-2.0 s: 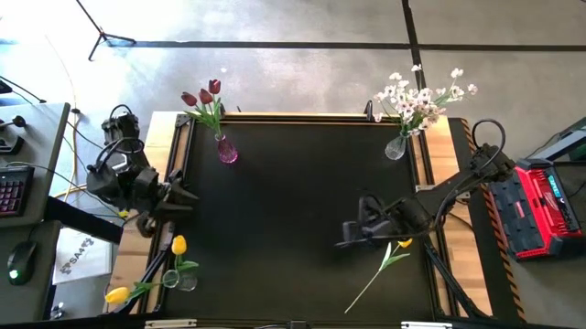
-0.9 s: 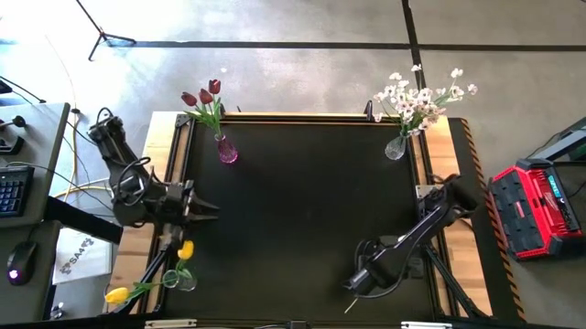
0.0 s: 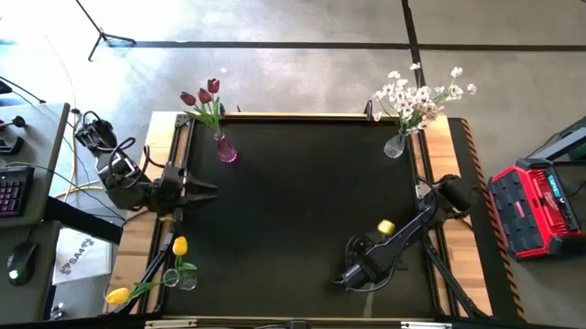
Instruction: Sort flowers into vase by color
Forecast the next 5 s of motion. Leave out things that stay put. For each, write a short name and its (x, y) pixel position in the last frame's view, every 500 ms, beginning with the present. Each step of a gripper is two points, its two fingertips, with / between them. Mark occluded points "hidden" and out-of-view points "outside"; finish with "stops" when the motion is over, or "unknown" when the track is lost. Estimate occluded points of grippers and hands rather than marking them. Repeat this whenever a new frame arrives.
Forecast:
yellow tulip: (378, 259) (342, 236) (297, 211) (270, 192) (267, 186) (253, 186) (208, 186) (182, 200) (167, 201) (166, 220) (169, 239)
left gripper: (219, 187)/(218, 196) (219, 186)/(218, 195) (236, 188)/(236, 202) (253, 186)/(254, 201) (266, 184)/(268, 194) (257, 190)/(258, 194) (212, 190)/(213, 195) (186, 206)/(184, 210) (173, 213)/(169, 217) (170, 229)/(167, 232) (171, 242)/(166, 246)
right gripper: (367, 271)/(371, 275) (340, 256)/(342, 260) (300, 224)/(301, 227) (274, 201)/(274, 203) (271, 196)/(271, 198) (274, 195)/(274, 199) (291, 198)/(290, 204) (303, 216)/(305, 224) (305, 218)/(308, 226) stops

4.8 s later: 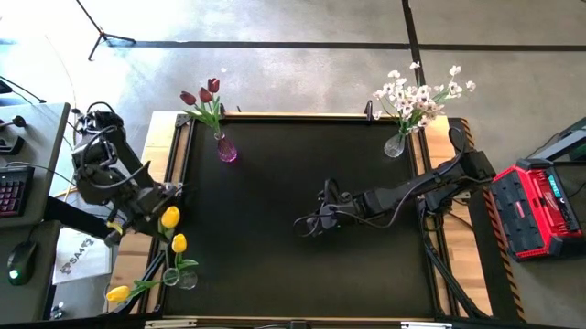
yellow tulip: (168, 234) (170, 247) (173, 260) (174, 267) (175, 271) stops
left gripper: (170, 240)/(167, 243) (173, 244)/(166, 251) (175, 247)/(165, 258) (186, 232)/(177, 244) (202, 204)/(197, 216) (219, 180)/(216, 191) (236, 168)/(235, 176) (244, 167)/(244, 173) (246, 173)/(246, 177) (246, 176)/(246, 178) (238, 169)/(238, 171)
right gripper: (307, 221)/(310, 229) (307, 221)/(310, 229) (307, 221)/(310, 229) (310, 215)/(313, 222) (316, 205)/(317, 210) (324, 194)/(324, 198) (340, 178)/(340, 180) (351, 172)/(351, 175) (360, 175)/(360, 177) (368, 177)/(368, 178) (371, 178)/(371, 179)

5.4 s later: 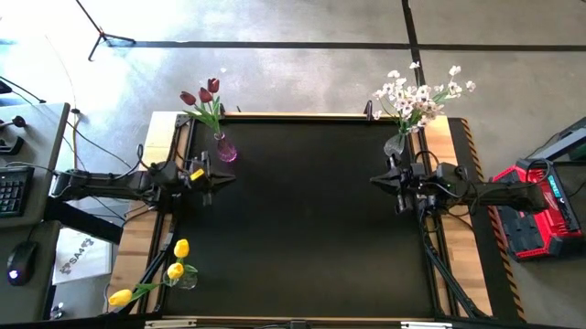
left gripper: (236, 177)/(236, 179) (228, 177)/(228, 178) (226, 184)/(226, 186) (228, 187)/(228, 189) (232, 187)/(232, 189) stops
right gripper: (369, 179)/(369, 181) (367, 182)/(367, 184) (372, 188)/(372, 189) (373, 191)/(373, 193) (370, 192)/(370, 194) stops

